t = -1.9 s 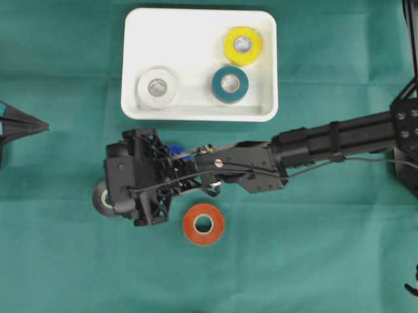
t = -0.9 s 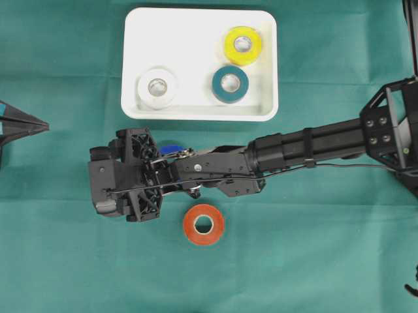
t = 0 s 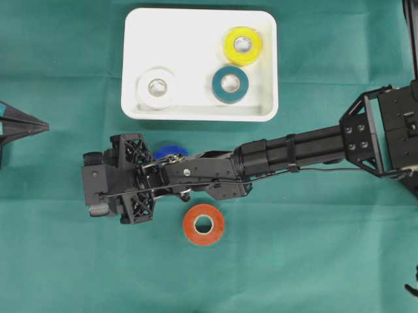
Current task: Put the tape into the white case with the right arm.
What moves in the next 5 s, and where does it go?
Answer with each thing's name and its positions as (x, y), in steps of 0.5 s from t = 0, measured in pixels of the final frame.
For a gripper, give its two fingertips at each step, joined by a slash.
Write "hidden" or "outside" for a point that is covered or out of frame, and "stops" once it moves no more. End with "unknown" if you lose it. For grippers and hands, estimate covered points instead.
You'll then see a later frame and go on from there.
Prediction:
black tape roll: hidden hidden hidden hidden (101, 94) (110, 65) (128, 63) (146, 60) (163, 56) (170, 51) (172, 50)
robot's right gripper: (106, 185)/(107, 170) (109, 181)/(109, 176) (102, 174)/(102, 169) (102, 155)/(103, 150) (107, 69)/(108, 65) (122, 44)/(124, 40) (151, 45)/(153, 41) (162, 45)/(164, 42) (162, 49)/(170, 36) (159, 66)/(174, 35) (201, 83)/(214, 50)

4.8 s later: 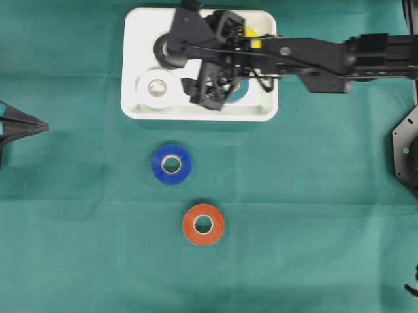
robot's right gripper: (182, 78)/(197, 46) (239, 96)/(251, 63) (295, 115)/(303, 80) (320, 123)/(327, 89) (329, 167)/(327, 131) (334, 187)/(326, 151) (287, 206)/(278, 170) (224, 225)/(217, 189) (200, 230)/(193, 194) (206, 223)/(201, 188) (202, 223)/(197, 189)

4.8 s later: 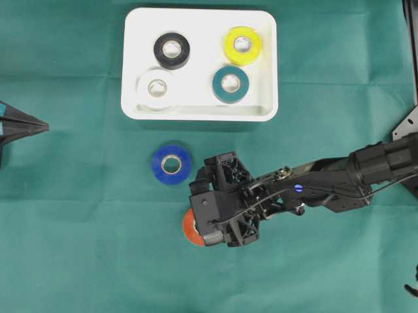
black tape roll: (172, 50) (172, 50) (172, 50) (172, 50) (172, 50) (172, 50) (172, 50) (168, 49) (164, 48) stops
red tape roll: (203, 224) (203, 224) (204, 218) (200, 212) (201, 168) (202, 115) (204, 62) (203, 60) (203, 58) stops
robot's right gripper: (204, 222)/(199, 188) (201, 220)/(197, 191) (200, 207)/(200, 202) (199, 201)/(199, 196) (199, 183)/(198, 178) (198, 107)/(199, 103) (210, 46)/(212, 42) (216, 30)/(218, 26) (210, 43)/(223, 12) (237, 52)/(250, 21) (288, 75)/(300, 42)

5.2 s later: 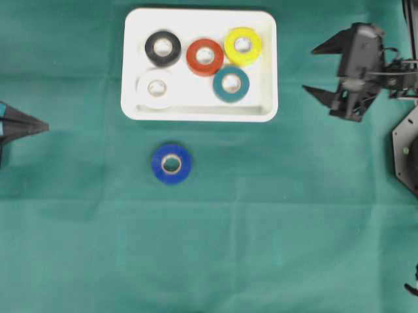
robot's right gripper: (307, 84)/(319, 51) (332, 97)/(343, 63) (331, 139)/(334, 105) (335, 167)/(333, 133) (296, 175)/(292, 142) (233, 183)/(229, 152) (178, 188)/(175, 156) (171, 188)/(169, 157) (174, 191)/(172, 161) (174, 178)/(173, 172) (174, 174)/(174, 169)

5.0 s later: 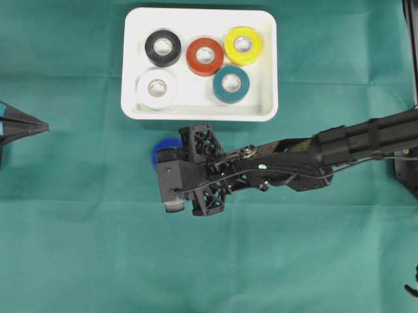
blue tape roll: (172, 157) (169, 145) (182, 104) (193, 80) (195, 82) (197, 91) stops
robot's right gripper: (174, 174)/(174, 168) (171, 163)/(172, 157) (176, 111)/(177, 105) (195, 94)/(196, 89) (197, 92)/(198, 87) (195, 105)/(204, 75) (241, 102)/(248, 77) (288, 118)/(293, 93) (315, 126)/(320, 101) (334, 128)/(339, 104) (336, 146)/(338, 121)

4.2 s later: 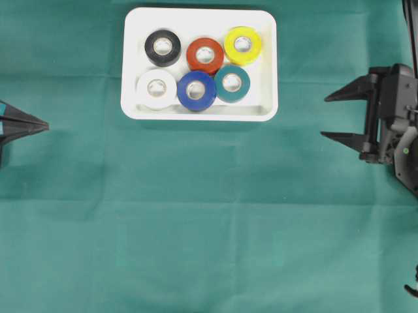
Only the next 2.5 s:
robot's right gripper: (327, 127)/(331, 103) (335, 130)/(339, 106) (338, 147)/(339, 122) (345, 141)/(346, 115) (354, 136)/(354, 109) (353, 137)/(354, 112)

